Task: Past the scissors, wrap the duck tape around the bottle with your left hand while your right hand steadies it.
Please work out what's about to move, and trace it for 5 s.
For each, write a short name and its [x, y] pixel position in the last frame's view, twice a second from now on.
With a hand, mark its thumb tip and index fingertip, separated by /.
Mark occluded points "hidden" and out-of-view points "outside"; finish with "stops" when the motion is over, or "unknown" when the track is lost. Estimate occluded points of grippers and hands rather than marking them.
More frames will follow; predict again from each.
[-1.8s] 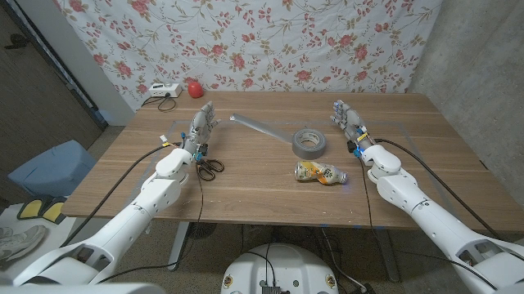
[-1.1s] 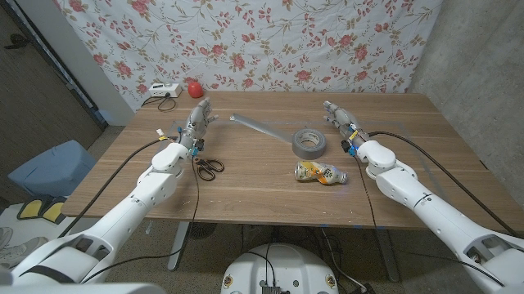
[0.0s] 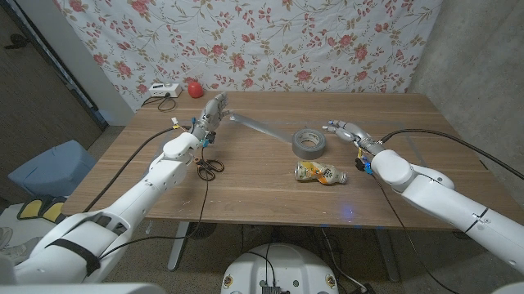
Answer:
bottle with yellow label: [320, 173] [320, 173] [320, 173] [320, 173] [320, 173] [320, 173] [319, 174] [318, 176] [316, 175] [312, 171] [314, 165]
left robot hand: [229, 111]/[225, 91] [240, 109]/[234, 91] [247, 107]/[244, 89] [260, 102]/[264, 87] [274, 100]/[276, 88] [287, 97]/[289, 89] [290, 102]/[291, 92] [292, 106]/[293, 95] [293, 109]/[295, 97] stops
right robot hand: [323, 127]/[328, 123] [325, 140]/[334, 132] [332, 151]/[342, 140] [339, 165]/[348, 149] [335, 168]/[343, 151] [331, 171]/[339, 154] [329, 177]/[333, 158] [328, 183]/[328, 162] [325, 186]/[324, 163] [320, 185]/[322, 161] [320, 181]/[325, 157]

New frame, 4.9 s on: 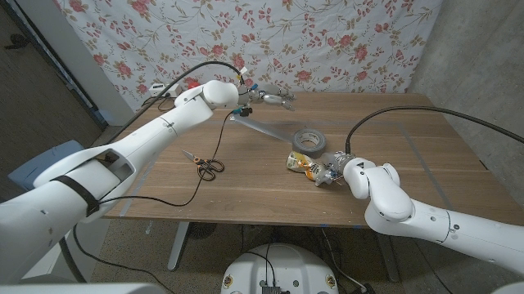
bottle with yellow label: [309, 167] [331, 154] [352, 141] [366, 129] [369, 121] [370, 116] [369, 114] [368, 114] [365, 117] [356, 135] [349, 150]
left robot hand: [293, 109]/[295, 98] [296, 112]/[300, 100] [299, 114]/[305, 102] [302, 118]/[310, 108] [304, 127]/[314, 119] [304, 136]/[315, 128] [302, 141]/[313, 133] [300, 146]/[310, 133] stops
right robot hand: [316, 184]/[321, 159] [335, 170]/[343, 148] [354, 156]/[365, 137] [367, 145]/[379, 128] [369, 138]/[382, 122] [373, 135]/[384, 121] [377, 133]/[386, 120] [375, 132]/[384, 120] [372, 134]/[381, 122] [367, 152]/[375, 137] [363, 168]/[370, 150]

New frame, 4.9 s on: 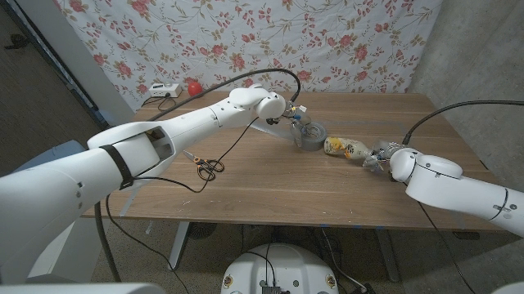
gray duct tape roll: [309, 136] [309, 136] [309, 136] [309, 136] [309, 136] [309, 136] [309, 136] [309, 136] [307, 136] [305, 136] [306, 114]
bottle with yellow label: [349, 149] [352, 153] [354, 156] [354, 157] [355, 157] [357, 157] [360, 154] [362, 144] [364, 138] [364, 136] [364, 132]
left robot hand: [299, 148]/[308, 133] [300, 147]/[309, 133] [300, 147]/[309, 133] [299, 148]/[308, 133] [298, 148]/[307, 133] [297, 147]/[306, 133] [297, 146]/[306, 133] [297, 147]/[306, 133] [296, 149]/[307, 134] [299, 149]/[309, 133] [313, 129]/[310, 112]
right robot hand: [363, 167]/[370, 149] [361, 172]/[369, 153] [357, 173]/[368, 155] [349, 161]/[365, 146] [343, 157]/[361, 142] [346, 161]/[360, 144] [350, 158]/[361, 140] [352, 151]/[359, 130] [354, 146]/[363, 124] [355, 143]/[363, 122] [355, 139]/[363, 119]

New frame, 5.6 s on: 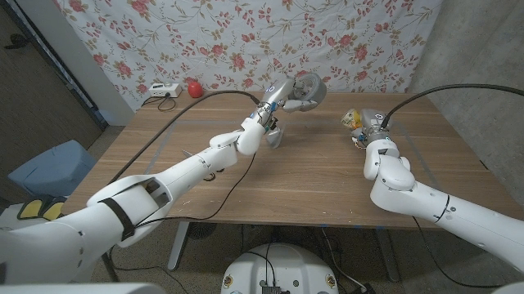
gray duct tape roll: [308, 91] [313, 75] [322, 62] [330, 57] [337, 58] [344, 58] [341, 54] [337, 49] [326, 56] [319, 63] [313, 66]
bottle with yellow label: [362, 128] [361, 123] [359, 118] [353, 114] [344, 109] [335, 103] [324, 99] [314, 96] [313, 94] [313, 93] [315, 89]
left robot hand: [316, 103]/[309, 87] [320, 82]/[311, 71] [326, 65]/[317, 57] [333, 56]/[323, 50] [340, 54]/[329, 48] [347, 51]/[335, 46] [345, 49]/[333, 43] [342, 46]/[329, 39] [332, 51]/[318, 47] [325, 56]/[312, 55] [319, 56]/[307, 61]
right robot hand: [351, 134]/[360, 115] [349, 128]/[359, 110] [346, 123]/[356, 106] [339, 119]/[350, 102] [330, 115]/[341, 97] [320, 111]/[331, 92] [310, 109]/[323, 88] [301, 109]/[316, 84] [301, 108]/[315, 82] [301, 105]/[314, 81] [304, 101]/[317, 79]

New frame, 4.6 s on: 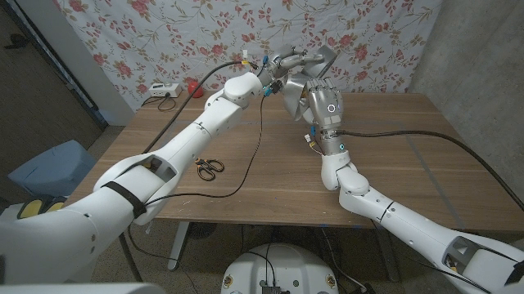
gray duct tape roll: [318, 65] [312, 66] [313, 73] [307, 85] [301, 93] [302, 93] [307, 91] [309, 89] [310, 86] stops
bottle with yellow label: [313, 92] [316, 88] [316, 85] [321, 77] [317, 78] [316, 79] [318, 76] [320, 71] [322, 68] stops
left robot hand: [323, 57]/[310, 57] [317, 56]/[305, 63] [317, 53]/[310, 65] [342, 35]/[339, 54] [328, 43]/[329, 53] [304, 35]/[313, 42] [295, 41]/[299, 50] [296, 64]/[289, 73] [294, 84]/[295, 78] [297, 91]/[298, 81] [300, 91]/[300, 80]
right robot hand: [300, 105]/[314, 81] [305, 100]/[318, 78] [306, 96]/[318, 76] [313, 92]/[324, 70] [310, 92]/[321, 70] [309, 91]/[320, 70] [312, 89]/[323, 68] [315, 86]/[326, 64] [316, 83]/[329, 62] [315, 82]/[327, 60] [313, 82]/[324, 60]

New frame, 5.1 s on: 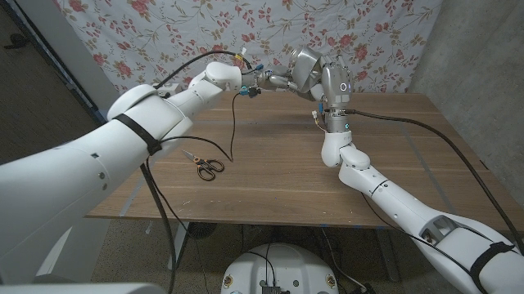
gray duct tape roll: [308, 82] [308, 82] [307, 82] [308, 84] [309, 87] [308, 92] [305, 96] [301, 97] [300, 98] [299, 96] [299, 93]
bottle with yellow label: [318, 67] [318, 67] [318, 67] [322, 66] [328, 65] [341, 62] [351, 62] [356, 65] [360, 70] [360, 77] [361, 79]
left robot hand: [300, 90]/[300, 80] [299, 87]/[300, 79] [299, 91]/[300, 80] [298, 92]/[302, 81] [297, 96]/[303, 83] [296, 102]/[303, 88] [291, 108]/[299, 93] [285, 110]/[295, 94] [281, 111]/[293, 95] [281, 111]/[292, 93] [281, 108]/[292, 91]
right robot hand: [313, 82]/[324, 60] [313, 82]/[324, 60] [313, 82]/[324, 60] [317, 82]/[329, 60] [323, 80]/[335, 58] [333, 78]/[345, 55] [342, 78]/[354, 54] [347, 81]/[360, 56] [352, 84]/[365, 62] [355, 90]/[365, 69] [355, 91]/[365, 71]

